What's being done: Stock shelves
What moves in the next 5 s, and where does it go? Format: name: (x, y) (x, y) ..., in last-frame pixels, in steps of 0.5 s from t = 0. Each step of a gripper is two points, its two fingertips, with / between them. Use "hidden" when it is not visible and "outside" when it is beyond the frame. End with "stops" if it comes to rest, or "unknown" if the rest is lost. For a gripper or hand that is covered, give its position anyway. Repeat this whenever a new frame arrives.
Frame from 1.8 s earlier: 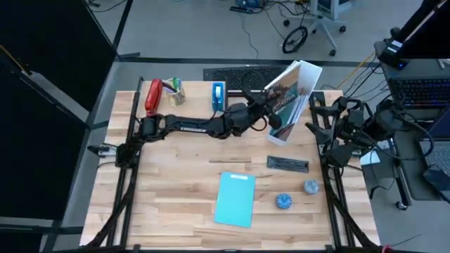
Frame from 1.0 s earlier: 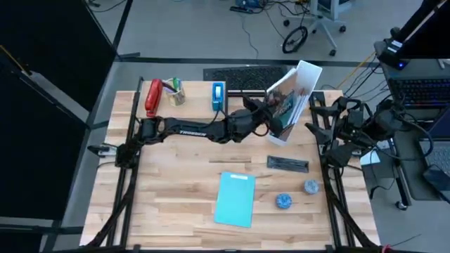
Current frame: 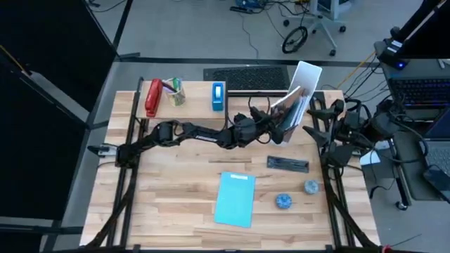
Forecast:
illustrated paperback book: (288, 112) (288, 113) (287, 113) (288, 114) (287, 117) (287, 119) (286, 120) stops
left gripper: (285, 110)/(288, 113) (285, 111)/(288, 114) (285, 111)/(288, 114) (285, 111)/(288, 114) (285, 112)/(288, 115) (285, 113)/(287, 116) (285, 114)/(287, 116) (285, 114)/(287, 117) (283, 112)/(288, 119) (281, 112)/(288, 125) (281, 112)/(288, 125)
right gripper: (307, 111)/(302, 126) (303, 115)/(297, 130) (291, 120)/(285, 133) (285, 112)/(282, 126) (285, 111)/(283, 124) (288, 112)/(286, 123) (291, 112)/(290, 122) (294, 114)/(292, 123) (296, 115)/(295, 124) (297, 115)/(296, 124) (292, 116)/(295, 125)

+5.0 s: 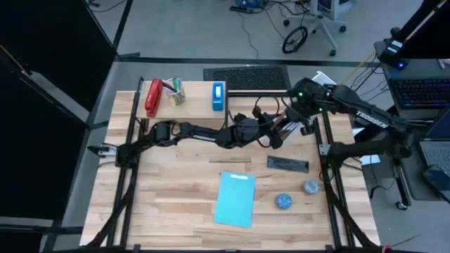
left gripper: (281, 112)/(288, 125) (280, 112)/(288, 125) (269, 115)/(277, 127) (258, 117)/(266, 129) (242, 170)/(238, 185) (226, 194)/(218, 208) (219, 196)/(212, 209) (219, 197)/(212, 208) (222, 197)/(216, 208) (221, 195)/(215, 206) (220, 192)/(214, 204)
right gripper: (292, 116)/(295, 125) (292, 110)/(295, 120) (292, 112)/(295, 124) (292, 115)/(294, 127) (273, 157)/(274, 170) (260, 174)/(263, 188) (253, 188)/(257, 200) (247, 195)/(253, 203) (244, 197)/(250, 203) stops

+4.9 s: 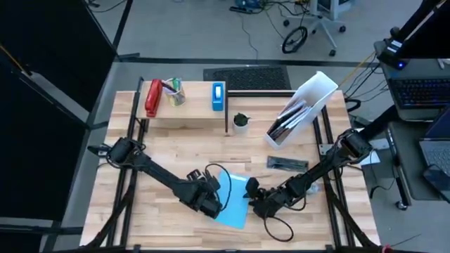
light blue book: (231, 200) (232, 200) (232, 200) (240, 197) (243, 196) (245, 183) (242, 151) (238, 158) (239, 159) (241, 161) (245, 160)
left gripper: (219, 191)/(213, 204) (223, 193)/(219, 202) (227, 195)/(225, 201) (233, 196)/(232, 199) (235, 194)/(233, 199) (230, 184)/(227, 197) (214, 149)/(219, 160) (233, 150)/(233, 163) (242, 154)/(242, 165) (247, 158)/(247, 165) (245, 158)/(245, 161)
right gripper: (243, 197)/(248, 204) (243, 197)/(249, 204) (243, 197)/(249, 204) (244, 192)/(251, 200) (244, 194)/(247, 197) (251, 178)/(252, 180) (248, 149)/(248, 152) (236, 157)/(236, 160) (237, 159)/(237, 162) (238, 158)/(238, 164) (252, 145)/(251, 157)

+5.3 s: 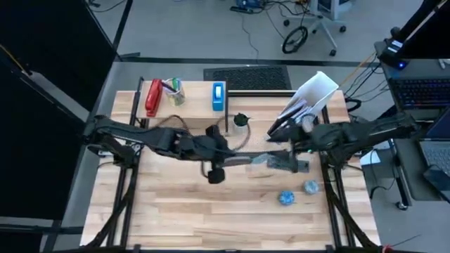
light blue book: (248, 159) (258, 140) (268, 120) (269, 119) (268, 119) (268, 125) (258, 136) (253, 146) (252, 148) (253, 133) (258, 103)
left gripper: (240, 155)/(240, 157) (235, 138)/(236, 141) (231, 121)/(232, 124) (232, 120)/(233, 123) (232, 121)/(234, 124) (237, 122)/(238, 127) (235, 123)/(235, 135) (238, 129)/(236, 145) (245, 134)/(249, 148) (248, 127)/(249, 131) (252, 108)/(254, 111)
right gripper: (269, 129)/(267, 141) (273, 126)/(269, 139) (276, 123)/(271, 137) (273, 126)/(267, 140) (274, 123)/(270, 135) (273, 128)/(272, 132) (265, 137)/(264, 140) (259, 145)/(259, 148) (258, 145)/(258, 149) (276, 127)/(271, 141) (302, 117)/(304, 128)

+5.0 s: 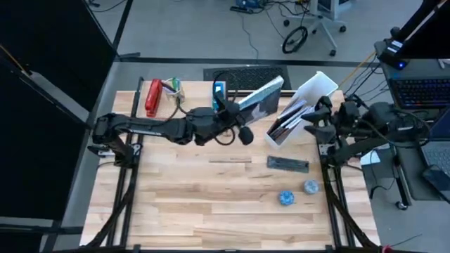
light blue book: (258, 103) (271, 109) (276, 107) (280, 109) (283, 113) (285, 117) (285, 118) stops
left gripper: (252, 108)/(254, 111) (266, 112)/(268, 115) (272, 108)/(274, 112) (277, 109)/(279, 113) (280, 113)/(282, 116) (283, 117)/(285, 120) (281, 115)/(286, 123) (279, 113)/(285, 125) (270, 111)/(277, 124) (253, 120)/(257, 133) (235, 137)/(235, 150)
right gripper: (302, 117)/(304, 128) (295, 123)/(296, 134) (289, 127)/(289, 138) (285, 128)/(285, 140) (284, 129)/(284, 140) (283, 129)/(283, 141) (283, 129)/(283, 141) (283, 130)/(283, 142) (281, 135)/(281, 147) (280, 139)/(281, 152) (282, 148)/(281, 161)

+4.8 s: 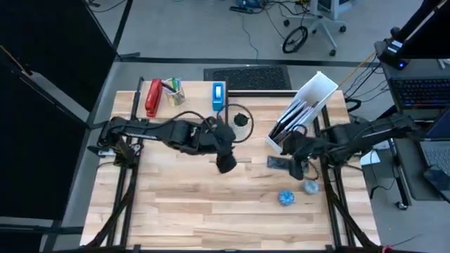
flat black plastic packet: (288, 164) (288, 164) (276, 167) (264, 170) (257, 171) stops
left gripper: (236, 135)/(236, 148) (235, 139)/(234, 152) (233, 142)/(232, 154) (232, 144)/(231, 157) (234, 147)/(233, 159) (236, 150)/(235, 162) (237, 155)/(235, 167) (237, 158)/(234, 169) (238, 159)/(233, 169) (241, 162)/(238, 169) (240, 166)/(239, 169)
right gripper: (281, 142)/(281, 155) (283, 158)/(281, 169) (275, 163)/(274, 172) (269, 166)/(268, 174) (266, 167)/(266, 176) (262, 168)/(263, 176) (261, 169)/(262, 176) stops

